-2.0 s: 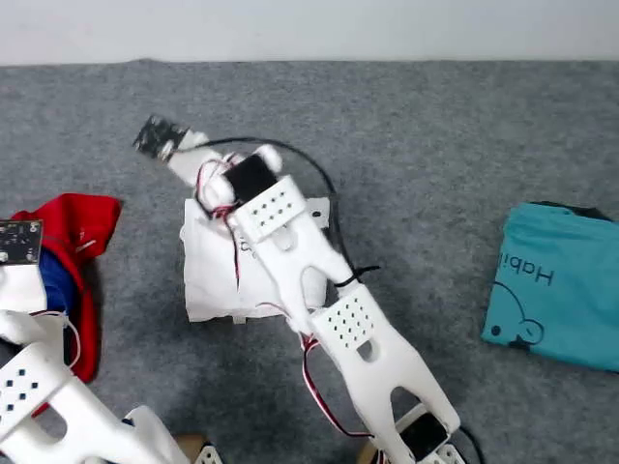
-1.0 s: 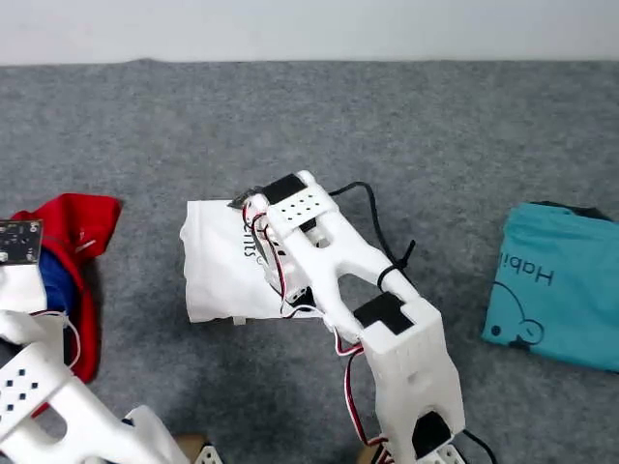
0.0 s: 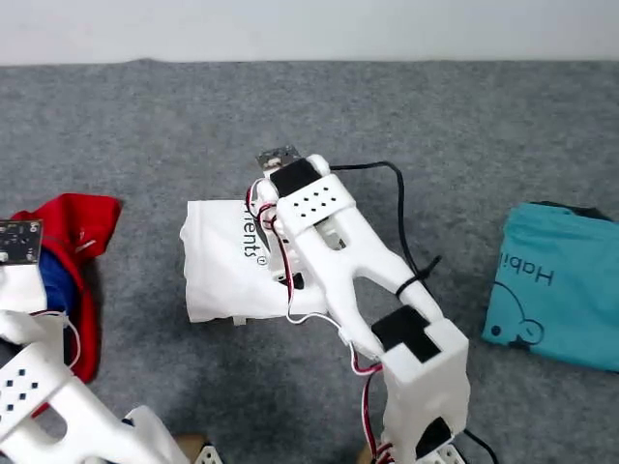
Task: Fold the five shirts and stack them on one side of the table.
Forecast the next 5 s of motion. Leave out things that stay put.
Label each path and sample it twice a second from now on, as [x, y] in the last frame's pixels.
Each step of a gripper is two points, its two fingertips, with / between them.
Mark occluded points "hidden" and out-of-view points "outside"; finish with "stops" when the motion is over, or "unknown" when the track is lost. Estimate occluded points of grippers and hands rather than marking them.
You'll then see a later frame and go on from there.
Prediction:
white printed shirt: [256, 259] [256, 259] [256, 259] [294, 252] [331, 246] [335, 238] [330, 231] [327, 224] stops
right gripper: [295, 286]/[314, 251] [288, 284]/[317, 261] [290, 282]/[304, 273] [336, 259]/[348, 249] [382, 235]/[392, 225] [378, 222]/[393, 215] [363, 213]/[383, 208] [346, 208]/[372, 206] [327, 224]/[356, 220] [308, 240]/[340, 234] [290, 246]/[324, 239]

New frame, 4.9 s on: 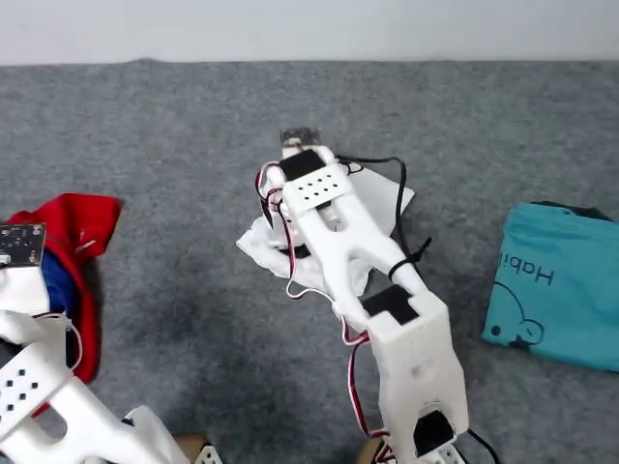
white printed shirt: [325, 223] [321, 224] [319, 225] [318, 225] [318, 225] [319, 224] [321, 225] [342, 236] [418, 246] [494, 255] [556, 265]
left gripper: [26, 297]/[14, 297] [26, 297]/[14, 297] [27, 297]/[15, 297] [50, 296]/[38, 294] [64, 295]/[52, 293] stops
right gripper: [293, 253]/[327, 246] [262, 246]/[291, 236] [261, 229]/[290, 219] [296, 215]/[329, 214] [323, 206]/[356, 214] [334, 205]/[358, 212] [340, 210]/[354, 214] [363, 209]/[375, 212] [440, 213]/[451, 215] [516, 216]/[526, 219] [578, 220]/[589, 224]

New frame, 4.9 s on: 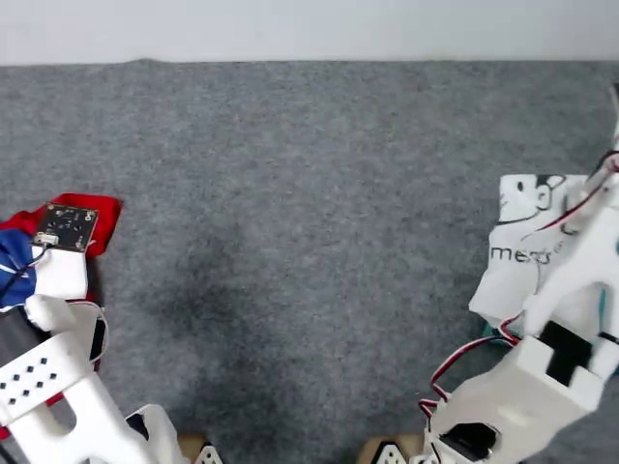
white printed shirt: [555, 263] [557, 271] [560, 279] [561, 284] [560, 284] stops
right gripper: [576, 218]/[587, 222] [585, 227]/[596, 232] [593, 236]/[604, 241] [603, 245]/[613, 250] [610, 250]/[617, 256] [610, 252]/[617, 258] [583, 237]/[600, 240] [541, 212]/[572, 212] [562, 238]/[589, 240] outside [602, 302]/[617, 305]

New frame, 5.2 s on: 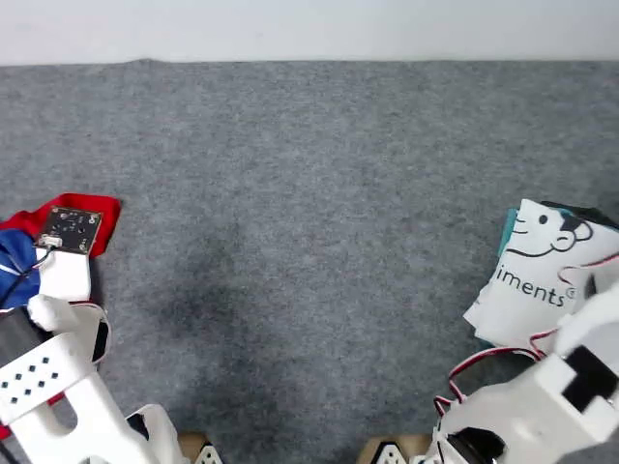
royal blue shirt: [27, 282] [27, 282] [27, 282] [27, 282] [26, 280] [26, 279] [30, 279] [41, 281] [41, 283] [41, 285] [36, 282]
left gripper: [67, 298]/[55, 296] [64, 295]/[50, 293] [55, 295]/[25, 288] [50, 297]/[11, 287] [49, 301]/[15, 292] [47, 305]/[19, 297] [54, 307]/[33, 300] [73, 305]/[64, 303] [65, 307]/[56, 304] [57, 308]/[47, 306] [47, 299]/[37, 298]
right gripper: [602, 302]/[617, 305] [582, 271]/[607, 275] [550, 296]/[574, 297] [529, 314]/[551, 313] [526, 319]/[546, 318] [524, 325]/[541, 324] stops

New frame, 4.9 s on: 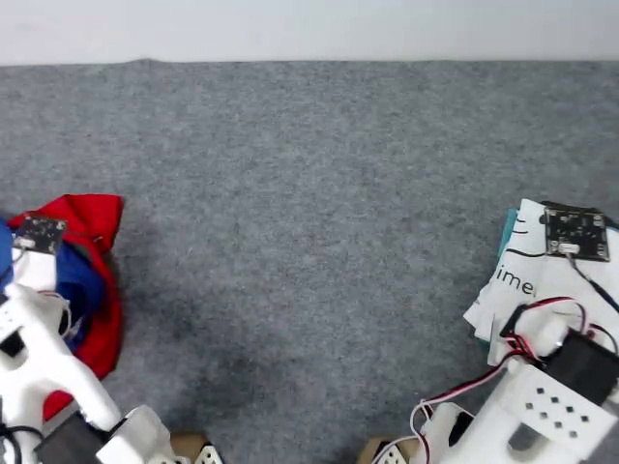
royal blue shirt: [41, 287] [20, 262] [123, 254] [232, 273] [273, 281] [272, 280] [272, 280] [272, 280] [272, 280] [274, 281] [277, 281]
left gripper: [50, 309]/[41, 307] [33, 259]/[21, 259] [196, 191]/[185, 188] [297, 221]/[287, 216] [251, 224]/[228, 218] [155, 229]/[123, 224] [123, 246]/[92, 240] stops
right gripper: [522, 329]/[538, 327] [522, 329]/[538, 327] [522, 329]/[538, 327] [522, 329]/[538, 327] [468, 320]/[487, 312] [376, 322]/[400, 300] [332, 350]/[354, 312] [323, 360]/[340, 317] [320, 355]/[332, 330] [330, 328]/[339, 315] [349, 285]/[357, 274]

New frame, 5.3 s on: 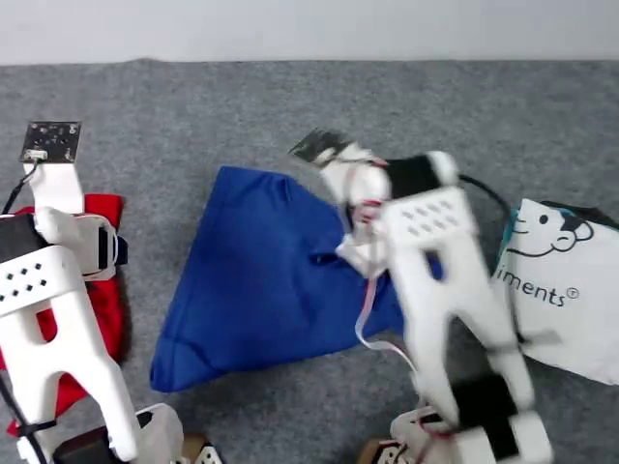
royal blue shirt: [279, 281] [288, 284] [298, 286] [298, 285] [298, 284] [290, 267] [289, 237] [304, 216] [315, 232] [321, 269] [326, 306]
left gripper: [122, 248]/[92, 242] [176, 235]/[142, 224] [229, 222]/[192, 207] [257, 209]/[222, 190] [263, 216]/[244, 205] [251, 178]/[240, 172] [217, 108]/[206, 104] [159, 79]/[146, 77] [121, 112]/[103, 113] [106, 170]/[80, 174] [91, 228]/[57, 236]
right gripper: [360, 259]/[368, 249] [397, 262]/[404, 253] [433, 266]/[440, 257] [431, 267]/[438, 258] [431, 267]/[438, 258] [438, 262]/[446, 253] [453, 205]/[463, 196] [496, 111]/[509, 101] outside outside outside

